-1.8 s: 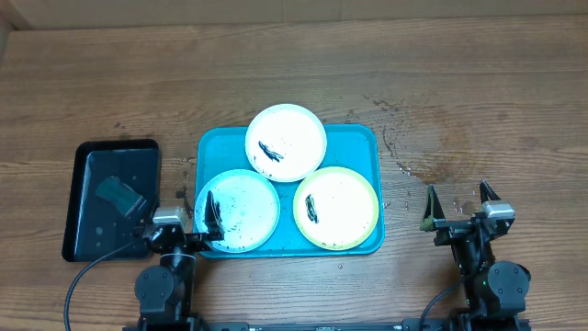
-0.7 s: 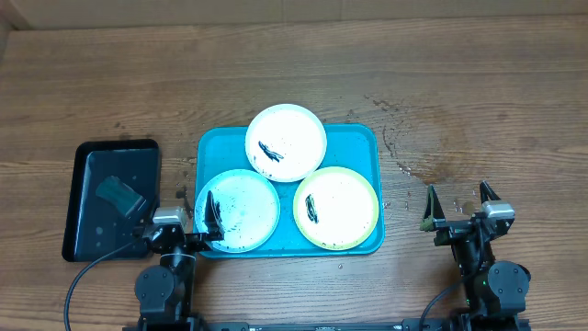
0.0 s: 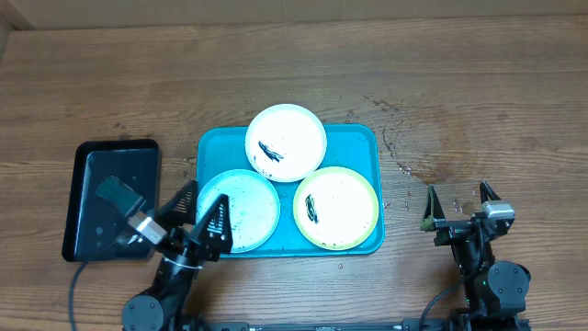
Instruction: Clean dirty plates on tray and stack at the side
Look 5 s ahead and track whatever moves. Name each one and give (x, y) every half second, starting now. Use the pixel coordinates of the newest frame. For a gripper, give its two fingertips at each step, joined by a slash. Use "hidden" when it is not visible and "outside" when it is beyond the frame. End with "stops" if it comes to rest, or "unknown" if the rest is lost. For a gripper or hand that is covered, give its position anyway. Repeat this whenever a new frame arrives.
robot's left gripper: (200, 184)/(228, 196) (122, 192)/(164, 166) (101, 177)/(143, 146) (96, 232)/(120, 191) (118, 219)/(143, 188) (112, 224)/(136, 199) (118, 212)/(123, 206) (100, 216)/(131, 185) (117, 204)/(118, 203) (118, 222)/(138, 201) (125, 207)/(131, 201)

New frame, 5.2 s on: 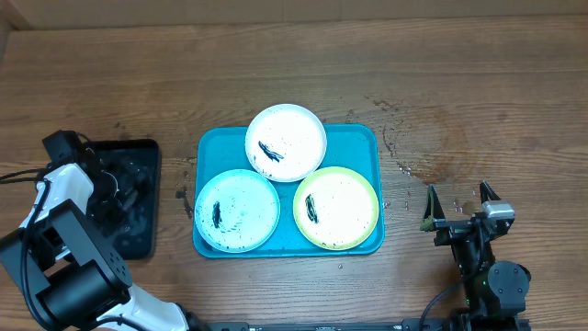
robot's left gripper: (108, 209)/(137, 179) (104, 197)/(118, 181) (94, 202)/(124, 172) (94, 191)/(115, 169) (93, 196)/(115, 175) (102, 184)/(102, 183) (93, 207)/(122, 181) (104, 203)/(120, 188) (114, 211)/(127, 199) (115, 212)/(144, 183) (130, 206)/(131, 205)

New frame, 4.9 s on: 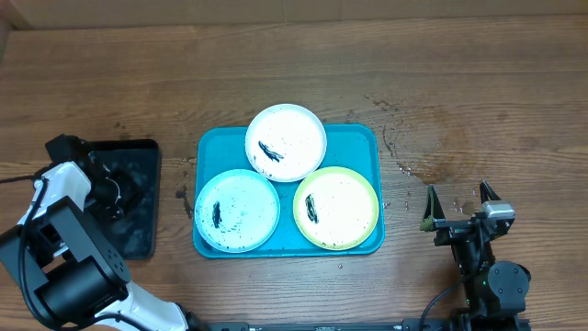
dark green sponge: (121, 195) (124, 194) (126, 196) (126, 196) (117, 195) (119, 200) (109, 191) (92, 172) (105, 170) (103, 167) (102, 158)
robot's left gripper: (127, 208)/(133, 202) (111, 210)/(141, 180) (103, 199)/(121, 181) (100, 210)/(131, 181) (118, 206)/(120, 205) (103, 216)/(135, 187) (118, 205)/(119, 205) (105, 180)/(106, 180) (121, 179)/(121, 179) (116, 164)/(116, 163) (115, 153)/(114, 152)

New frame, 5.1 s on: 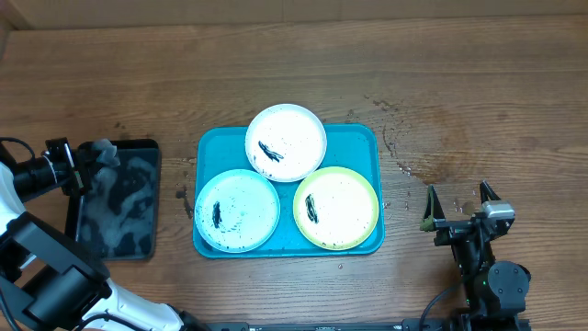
dark green sponge: (102, 156) (102, 157) (101, 162) (102, 169) (106, 181) (110, 191) (100, 176) (128, 169) (233, 198) (245, 207) (254, 221)
robot's left gripper: (114, 153)/(114, 152) (114, 154)/(114, 154) (114, 157)/(114, 156) (121, 180)/(121, 179) (107, 183)/(107, 183) (100, 180)/(100, 179) (120, 197)/(120, 196) (116, 157)/(116, 157) (234, 196)/(234, 195) (247, 208)/(248, 208) (230, 221)/(265, 214)

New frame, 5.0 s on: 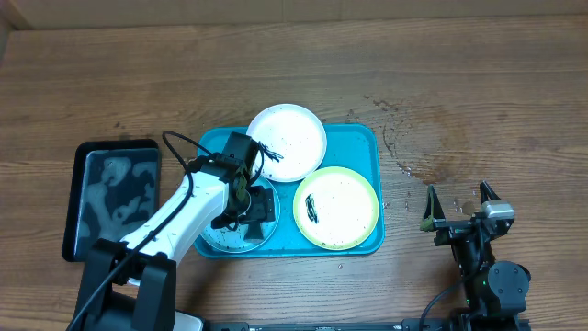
robot's left gripper: (230, 221)/(265, 214) (212, 163)/(254, 150) (159, 173)/(203, 141) (160, 174)/(203, 142) (160, 181)/(204, 149) (160, 182)/(204, 149) (164, 181)/(208, 152) (169, 181)/(212, 156) (169, 181)/(213, 156) (169, 181)/(213, 157) (183, 193)/(225, 175)
robot's right gripper: (443, 181)/(489, 190) (443, 181)/(489, 190) (423, 182)/(462, 177) (445, 199)/(474, 174) (412, 171)/(440, 166) (410, 174)/(451, 193) (317, 182)/(347, 184) (285, 186)/(301, 187) (280, 194)/(295, 195) (281, 200)/(295, 200) (286, 201)/(289, 201)

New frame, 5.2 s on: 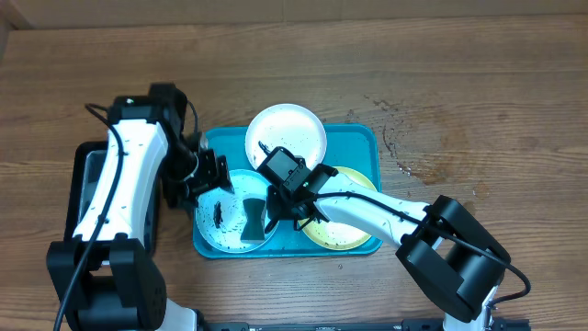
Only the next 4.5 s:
dark green sponge: (254, 220) (254, 220) (254, 220) (254, 220) (254, 220) (244, 225) (216, 209) (215, 193) (227, 196) (214, 207)
robot's left gripper: (200, 206)/(231, 193) (218, 222)/(244, 211) (235, 215)/(259, 208) (238, 222)/(256, 216) (241, 219)/(255, 215) (237, 221)/(237, 221) (194, 210)/(195, 210) (214, 182)/(216, 182) (233, 190)/(233, 190) (196, 208)/(196, 208)

